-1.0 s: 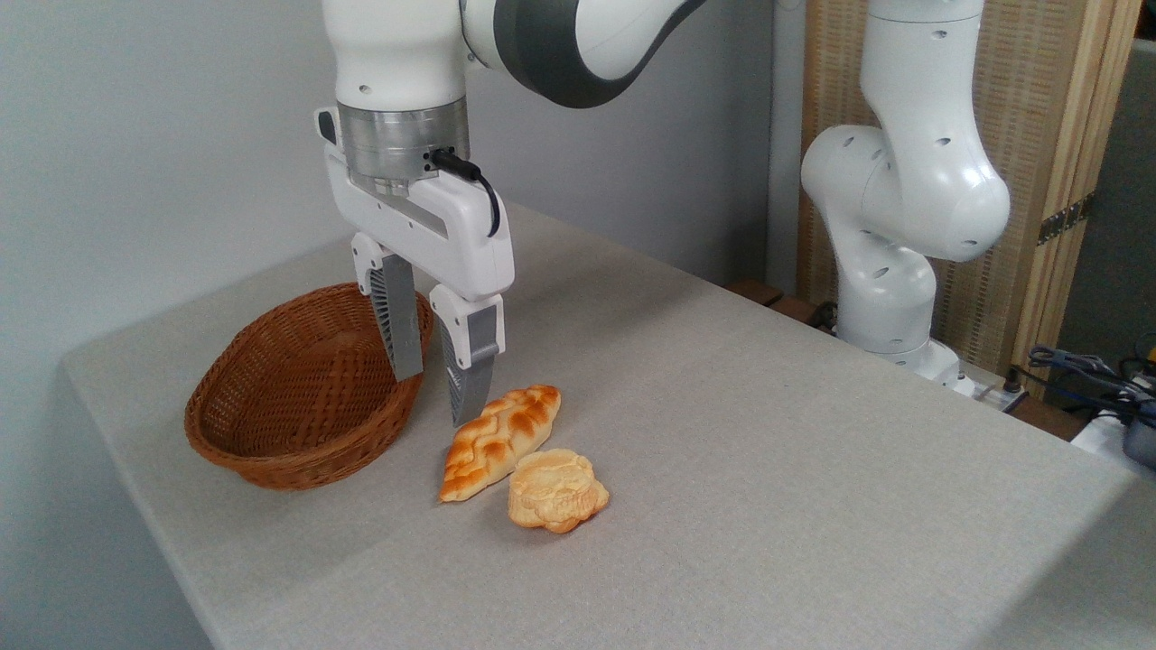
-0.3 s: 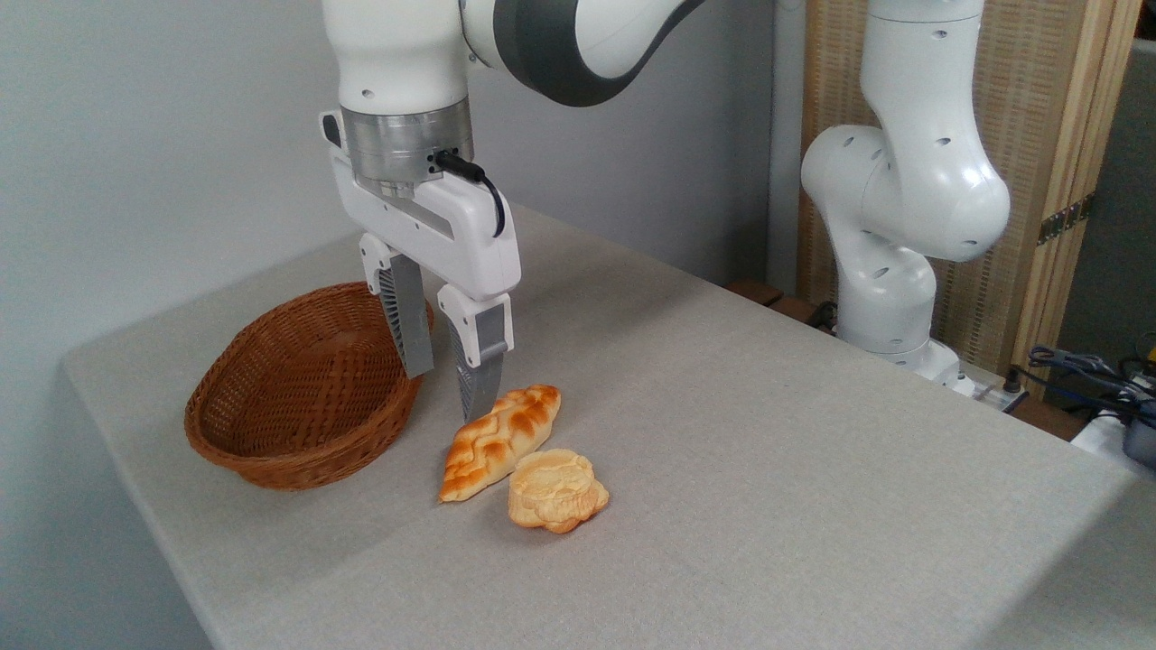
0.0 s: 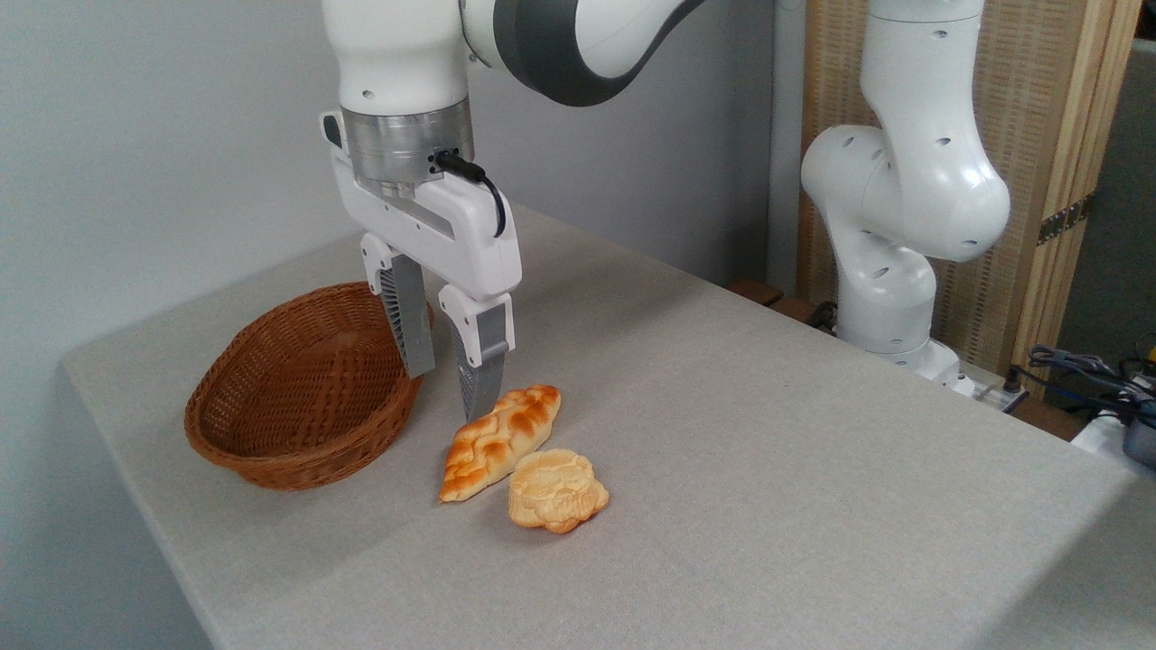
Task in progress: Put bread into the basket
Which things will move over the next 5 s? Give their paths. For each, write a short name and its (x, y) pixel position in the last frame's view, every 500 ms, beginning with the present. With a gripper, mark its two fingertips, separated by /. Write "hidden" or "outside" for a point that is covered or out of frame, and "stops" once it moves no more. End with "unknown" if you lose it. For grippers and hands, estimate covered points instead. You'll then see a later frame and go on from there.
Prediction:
robot gripper: (421, 372)/(479, 419) (421, 372)/(479, 419) (421, 372)/(479, 419) (421, 372)/(479, 419) (421, 372)/(479, 419) (421, 372)/(479, 419) (427, 371)/(486, 417) (439, 367)/(498, 409) (458, 372)/(510, 413) (478, 394)/(523, 434) (485, 410)/(523, 442)

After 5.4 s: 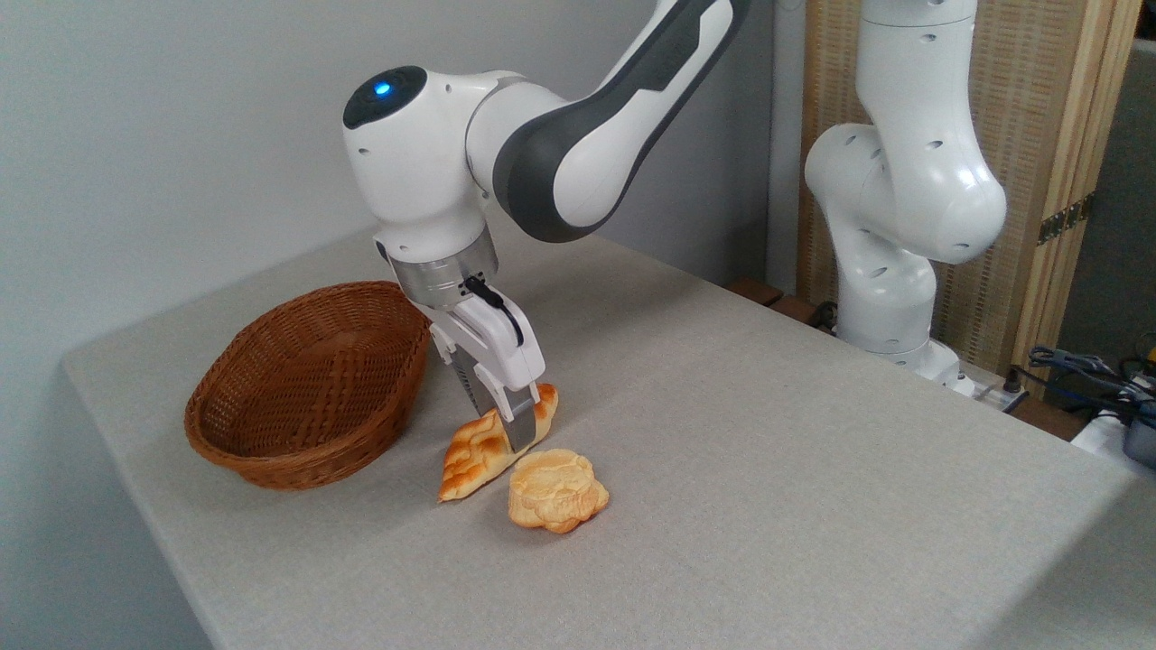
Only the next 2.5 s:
long braided bread: (497, 441) (437, 381) (352, 353) (285, 372) (294, 406) (294, 406)
robot gripper: (491, 422)/(522, 448) (435, 359)/(464, 386) (351, 331)/(379, 358) (282, 341)/(318, 374) (260, 341)/(318, 385) (314, 345)/(379, 386)

